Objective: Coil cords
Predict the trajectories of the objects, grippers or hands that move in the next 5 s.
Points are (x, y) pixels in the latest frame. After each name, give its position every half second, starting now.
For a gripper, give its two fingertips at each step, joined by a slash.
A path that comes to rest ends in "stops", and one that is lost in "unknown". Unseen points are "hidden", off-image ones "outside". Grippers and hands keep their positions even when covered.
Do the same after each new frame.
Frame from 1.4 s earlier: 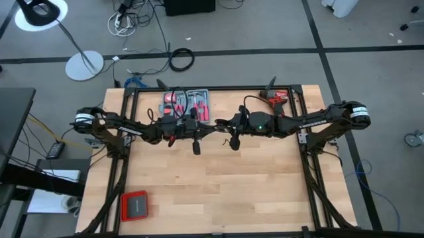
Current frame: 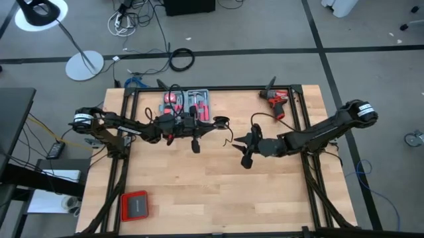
coiled black cord: (223, 125) (222, 125) (222, 125) (222, 125) (222, 126) (222, 128) (223, 128) (223, 127) (220, 132) (220, 136) (219, 139)
robot's left gripper: (216, 127)/(216, 127) (216, 127)/(216, 127) (216, 127)/(216, 127) (215, 126)/(215, 126) (216, 128)/(216, 128) (216, 130)/(216, 130) (216, 131)/(216, 132) (215, 130)/(215, 130) (214, 135)/(214, 135) (215, 139)/(215, 139) (214, 141)/(214, 141)
robot's right gripper: (233, 145)/(234, 140) (228, 147)/(229, 142) (225, 144)/(227, 140) (224, 140)/(225, 137) (227, 137)/(227, 136) (235, 133)/(235, 133) (236, 133)/(236, 133) (234, 130)/(234, 130) (216, 137)/(216, 136) (210, 135)/(210, 135) (222, 151)/(223, 147)

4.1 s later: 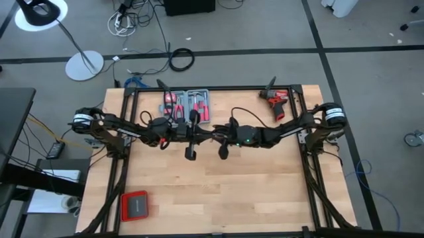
coiled black cord: (220, 133) (220, 136) (220, 140) (220, 148) (215, 153) (215, 150) (215, 146) (216, 141) (215, 143) (213, 150) (215, 158)
robot's left gripper: (215, 135)/(215, 135) (215, 139)/(215, 139) (214, 142)/(214, 142) (212, 148)/(212, 148) (207, 151)/(207, 151) (207, 149)/(206, 149) (208, 146)/(208, 146) (209, 141)/(209, 141) (208, 143)/(208, 143) (205, 152)/(205, 152) (204, 156)/(204, 156)
robot's right gripper: (211, 137)/(211, 136) (210, 137)/(210, 137) (226, 153)/(227, 149) (242, 160)/(243, 155) (232, 168)/(231, 163) (222, 166)/(221, 161) (221, 167)/(220, 162) (219, 161)/(219, 157) (218, 157)/(218, 157) (212, 152)/(212, 152) (215, 146)/(215, 146)

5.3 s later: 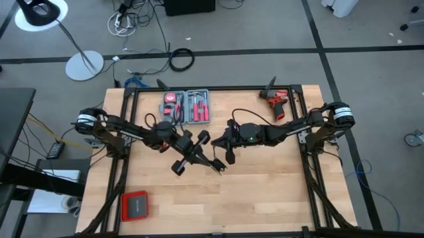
coiled black cord: (219, 165) (222, 173) (223, 173) (223, 173) (223, 172) (223, 169) (224, 166) (225, 164) stops
robot's left gripper: (209, 164)/(209, 164) (215, 172)/(215, 173) (217, 171)/(217, 171) (217, 171)/(217, 171) (216, 172)/(216, 173) (218, 167)/(218, 167) (219, 165)/(219, 165) (220, 162)/(220, 162) (220, 158)/(220, 158) (221, 162)/(221, 162) (221, 163)/(221, 163)
robot's right gripper: (212, 143)/(212, 142) (212, 151)/(212, 150) (217, 153)/(217, 153) (217, 156)/(217, 156) (222, 156)/(222, 156) (226, 161)/(226, 161) (231, 163)/(230, 163) stops

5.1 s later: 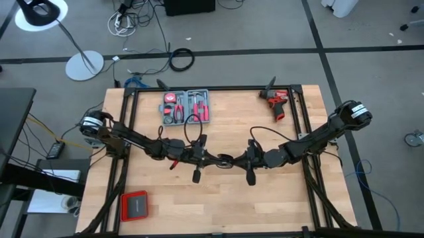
robot's right gripper: (231, 162)/(231, 160) (232, 166)/(232, 163) (232, 169)/(231, 164) (231, 167)/(230, 161) (231, 164)/(230, 161) (231, 162)/(231, 160) (235, 163)/(235, 161) (242, 155)/(242, 153) (230, 151)/(230, 150) (217, 151)/(217, 148) (213, 152)/(212, 149)

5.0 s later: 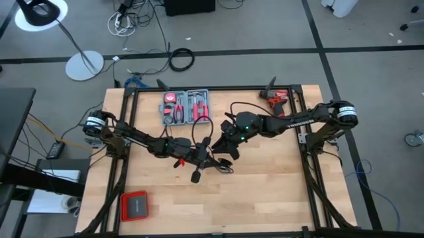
robot's right gripper: (213, 152)/(212, 149) (215, 153)/(215, 150) (214, 153)/(214, 150) (213, 153)/(213, 149) (212, 151)/(212, 147) (211, 151)/(212, 148) (210, 152)/(210, 149) (208, 151)/(208, 151) (212, 146)/(212, 146) (211, 153)/(211, 153) (225, 152)/(225, 152)

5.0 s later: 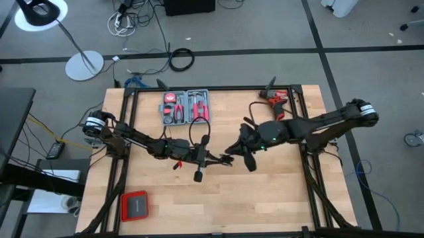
coiled black cord: (226, 160) (226, 158) (225, 159) (225, 159) (225, 156) (225, 157) (227, 158) (227, 158) (226, 156) (226, 151) (226, 147)
robot's left gripper: (222, 163)/(222, 163) (221, 160)/(221, 160) (222, 160)/(221, 160) (221, 163)/(221, 163) (221, 156)/(221, 156) (221, 156)/(221, 156) (221, 157)/(221, 157) (221, 159)/(221, 159) (221, 158)/(221, 158) (221, 155)/(221, 155) (220, 148)/(220, 148)
robot's right gripper: (225, 152)/(225, 152) (238, 164)/(238, 164) (233, 167)/(233, 167) (230, 167)/(230, 167) (228, 162)/(228, 161) (229, 166)/(229, 163) (229, 168)/(229, 166) (232, 163)/(232, 161) (241, 153)/(241, 152) (245, 155)/(246, 153) (254, 152)/(258, 147)

